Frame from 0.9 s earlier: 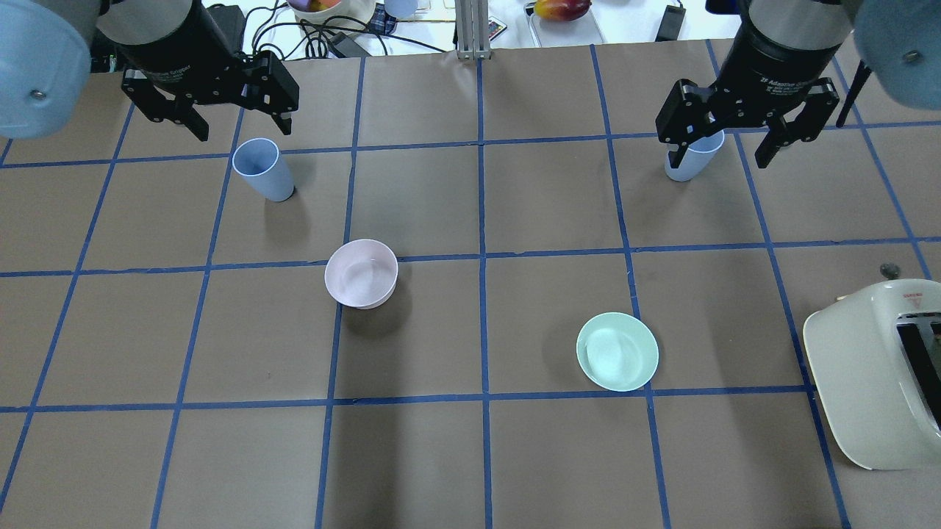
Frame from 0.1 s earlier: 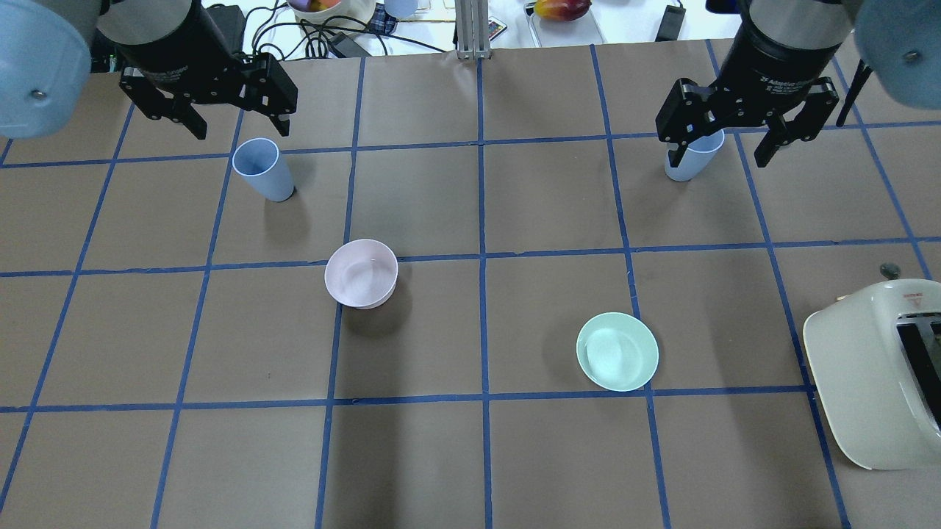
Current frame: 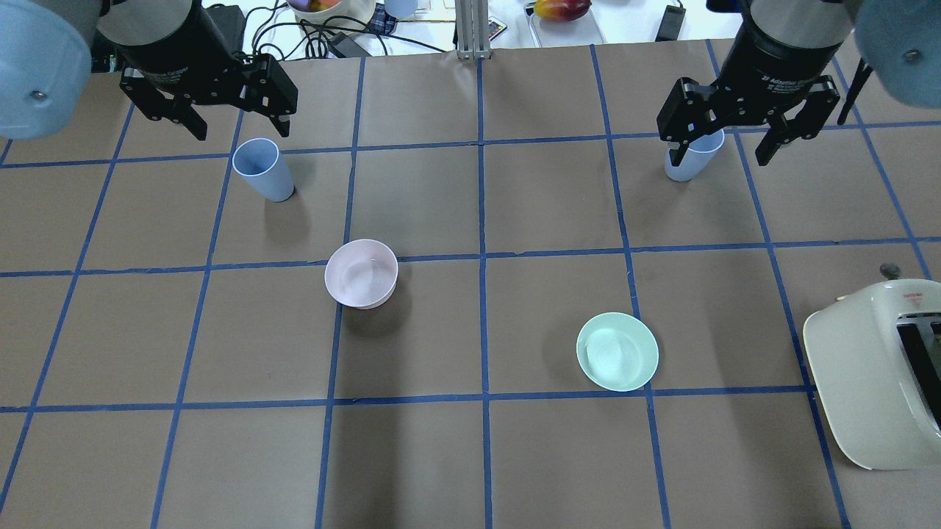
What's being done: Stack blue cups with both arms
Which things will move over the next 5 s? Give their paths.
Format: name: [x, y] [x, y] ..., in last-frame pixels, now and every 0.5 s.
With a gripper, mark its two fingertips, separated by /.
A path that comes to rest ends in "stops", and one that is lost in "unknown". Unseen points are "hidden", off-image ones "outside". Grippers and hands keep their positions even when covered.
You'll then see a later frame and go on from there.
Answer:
blue cup: [263, 169] [263, 169] [263, 169] [263, 169] [263, 169] [263, 169] [264, 170] [266, 169] [269, 159] [337, 149] [450, 178]
blue cup: [692, 147] [692, 147] [692, 147] [692, 147] [692, 147] [693, 147] [696, 146] [698, 133] [692, 109] [659, 100] [647, 100]
robot's left gripper: [208, 134]/[284, 130] [211, 137]/[286, 132] [221, 157]/[294, 152] [231, 151]/[300, 148] [254, 146]/[312, 151] [269, 154]/[319, 162] [266, 160]/[312, 168] [278, 169]/[297, 172] [289, 152]/[291, 153] [357, 135]/[359, 135] [468, 166]/[470, 166]
robot's right gripper: [676, 161]/[755, 161] [710, 130]/[786, 130] [714, 86]/[779, 83] [703, 95]/[759, 91] [705, 118]/[757, 116] [699, 134]/[750, 132] [709, 144]/[731, 143] [723, 135]/[726, 135] [716, 106]/[719, 106] [680, 99]/[683, 99] [671, 99]/[674, 99]

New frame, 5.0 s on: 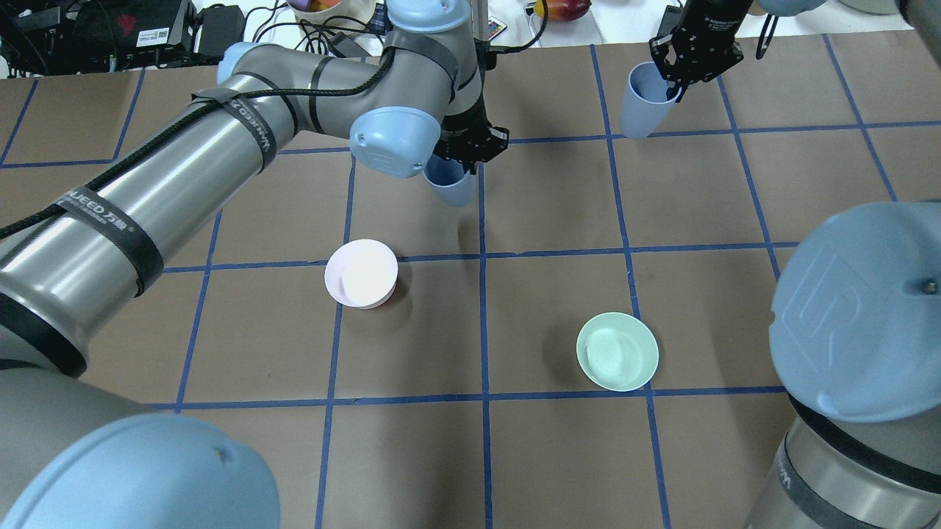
blue cup: [450, 178] [481, 211] [493, 216] stops
blue cup: [647, 100] [645, 104] [635, 111] [600, 118] [537, 146] [484, 169] [484, 171] [484, 175] [485, 179] [490, 195] [491, 195]
robot's left gripper: [468, 166]/[470, 166] [500, 201]/[503, 202] [463, 174]/[503, 176] [361, 146]/[429, 143] [257, 156]/[330, 146] [233, 156]/[305, 144] [224, 156]/[296, 144] [216, 159]/[289, 148] [215, 159]/[289, 150] stops
robot's right gripper: [671, 99]/[674, 99] [670, 103]/[673, 103] [664, 112]/[667, 113] [624, 115]/[627, 115] [541, 138]/[545, 138] [509, 175]/[512, 176] [507, 172]/[511, 173] [511, 177]/[514, 178] [511, 180]/[514, 181] [507, 178]/[524, 181] [537, 123]/[599, 133]

